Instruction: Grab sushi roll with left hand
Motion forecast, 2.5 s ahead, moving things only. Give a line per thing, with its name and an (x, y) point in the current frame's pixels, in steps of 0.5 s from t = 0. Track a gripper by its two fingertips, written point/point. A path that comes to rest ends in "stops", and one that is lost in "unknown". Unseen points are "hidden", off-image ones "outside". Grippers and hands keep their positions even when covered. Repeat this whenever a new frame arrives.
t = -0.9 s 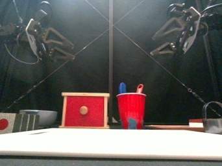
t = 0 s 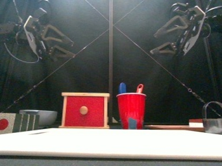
left gripper: (73, 45)/(75, 56) (66, 51)/(65, 66) (51, 73)/(44, 83) (41, 86)/(21, 96) (39, 104)/(10, 111) (39, 120)/(8, 122)
right gripper: (155, 36)/(151, 52) (154, 41)/(150, 56) (153, 50)/(150, 63) (155, 57)/(152, 69) (156, 61)/(154, 72) (157, 62)/(154, 73)

